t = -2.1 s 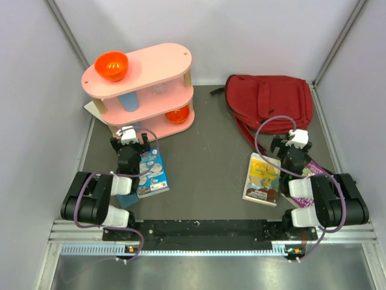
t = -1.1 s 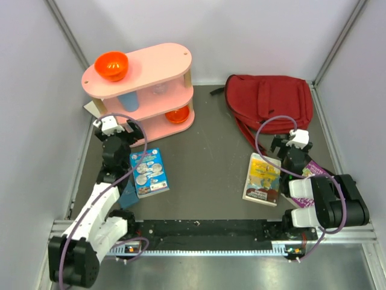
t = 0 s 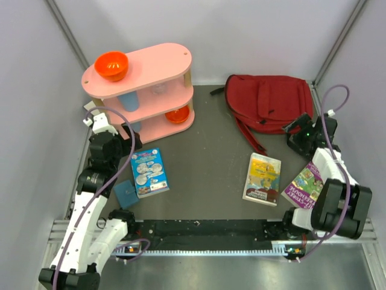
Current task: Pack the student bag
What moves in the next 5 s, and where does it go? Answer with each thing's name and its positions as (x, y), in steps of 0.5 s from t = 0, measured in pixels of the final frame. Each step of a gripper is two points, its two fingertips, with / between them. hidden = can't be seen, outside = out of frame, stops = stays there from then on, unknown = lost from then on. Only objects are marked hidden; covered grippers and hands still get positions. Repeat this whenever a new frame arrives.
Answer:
red backpack: (269, 103) (269, 103) (269, 102) (267, 94) (259, 128) (241, 142) (239, 145) stops
robot's left gripper: (116, 143)/(137, 135) (123, 146)/(144, 139) (126, 147)/(146, 140) (133, 146)/(152, 142) (145, 142)/(163, 142) (191, 152)/(207, 161) (223, 161)/(236, 168) (229, 167)/(238, 171) (230, 168)/(235, 170) (228, 169)/(237, 172) (234, 170)/(234, 170)
robot's right gripper: (283, 128)/(294, 143) (277, 126)/(282, 140) (282, 123)/(283, 127) (283, 104)/(283, 104) (269, 130)/(269, 130) (260, 159)/(260, 159) (260, 165)/(260, 165) stops

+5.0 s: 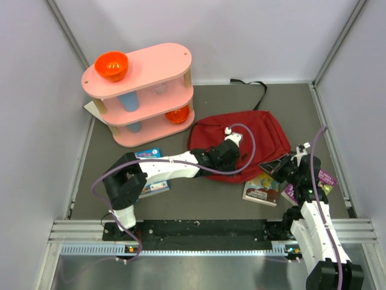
red backpack: (239, 146) (239, 143) (240, 140) (240, 141) (238, 141) (241, 139) (247, 136) (235, 137) (227, 141) stops
robot's left gripper: (234, 171)/(234, 171) (218, 166)/(218, 166) (212, 162)/(212, 162) (215, 164)/(215, 164) (215, 163)/(215, 163) (215, 164)/(215, 164) (211, 160)/(211, 160) (214, 170)/(214, 170) (225, 177)/(225, 177) stops
robot's right gripper: (260, 165)/(260, 165) (262, 162)/(262, 162) (263, 152)/(269, 161) (247, 168)/(252, 178) (232, 170)/(236, 182) (228, 166)/(229, 167) (254, 152)/(254, 152) (250, 156)/(250, 156) (250, 149)/(259, 154) (246, 160)/(254, 169) (237, 167)/(241, 175)

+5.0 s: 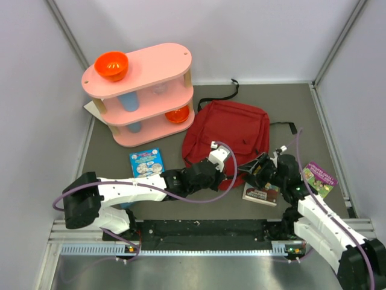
red backpack: (227, 143) (230, 142) (232, 142) (233, 147) (233, 151) (234, 150) (236, 147) stops
robot's left gripper: (225, 176)/(225, 176) (218, 171)/(218, 171) (198, 167)/(198, 167) (208, 163)/(208, 163) (212, 175)/(212, 175) (216, 176)/(216, 176) (211, 175)/(211, 175) (201, 166)/(201, 166) (203, 171)/(203, 171) (206, 173)/(206, 173) (205, 169)/(205, 169)
robot's right gripper: (237, 168)/(242, 177) (245, 164)/(245, 164) (254, 153)/(256, 155) (251, 151)/(258, 163) (253, 176)/(258, 188) (239, 184)/(245, 197) (234, 177)/(234, 177) (246, 170)/(246, 170) (244, 167)/(251, 177) (223, 180)/(230, 193) (230, 171)/(230, 171)

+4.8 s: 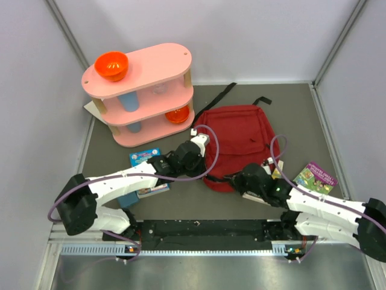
red backpack: (236, 147) (242, 145) (237, 145) (231, 146) (224, 152) stops
purple paperback book: (309, 187) (309, 187) (309, 187) (309, 187) (309, 187) (309, 187) (309, 187) (309, 187) (309, 187) (306, 182) (302, 177)
robot's left gripper: (206, 171)/(206, 171) (204, 158)/(204, 158) (201, 157)/(202, 158) (169, 144)/(189, 148) (166, 148)/(186, 153) (197, 149)/(215, 160) (262, 140)/(275, 152) (279, 152)/(290, 161) (287, 157)/(297, 165) (289, 166)/(299, 174) (287, 166)/(298, 172)
robot's right gripper: (225, 177)/(225, 177) (238, 171)/(238, 171) (240, 180)/(241, 180) (221, 174)/(221, 174) (202, 175)/(214, 179) (266, 149)/(282, 161) (307, 166)/(315, 187) (314, 177)/(322, 199) (317, 186)/(321, 208) (312, 175)/(320, 195) (305, 166)/(314, 184)

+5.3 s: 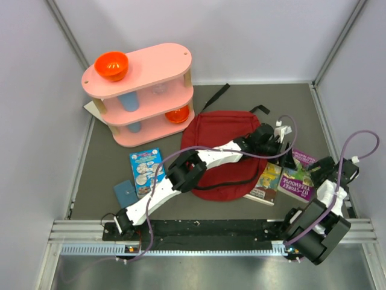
purple paperback book: (301, 176) (291, 172) (286, 160) (267, 142) (236, 127) (232, 155) (230, 166) (230, 166) (233, 166) (233, 161) (228, 154)
yellow paperback book: (264, 179) (260, 178) (256, 178) stops
robot's left gripper: (287, 166)/(297, 170) (290, 173)/(290, 173) (288, 169)/(288, 169) (285, 136)/(285, 136) (241, 130)/(241, 130) (235, 161)/(235, 161) (210, 171)/(220, 174) (211, 172)/(221, 176) (214, 176)/(222, 177) (209, 164)/(223, 168) (209, 138)/(219, 141)
robot's right gripper: (305, 168)/(313, 183) (299, 162)/(304, 174) (303, 154)/(309, 171) (312, 147)/(319, 167) (287, 149)/(291, 165) (271, 147)/(276, 159) (250, 155)/(257, 165) (242, 166)/(250, 174) (235, 169)/(238, 172) (238, 161)/(239, 162) (232, 157)/(233, 157)

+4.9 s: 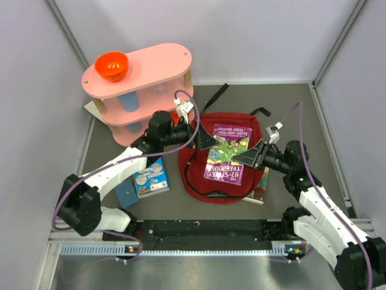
purple paperback book: (228, 154) (226, 153) (223, 156) (220, 152) (212, 140) (215, 140) (215, 138) (232, 137) (263, 146) (280, 154) (281, 156)
robot's left gripper: (207, 139)/(218, 142) (215, 138)/(219, 141) (218, 141)/(218, 144) (211, 141)/(212, 142) (199, 130)/(200, 130) (204, 131)/(206, 131) (201, 131)/(203, 130) (201, 135)/(207, 132) (201, 155)/(215, 168) (214, 181)/(222, 199) (222, 187)/(224, 192)
robot's right gripper: (233, 158)/(234, 159) (232, 157)/(231, 157) (229, 160)/(229, 160) (230, 151)/(234, 153) (237, 157)/(239, 163) (224, 153)/(225, 157) (223, 148)/(223, 150) (226, 148)/(226, 148) (268, 154)/(270, 156) (281, 162)/(284, 164) (282, 163)/(284, 165)

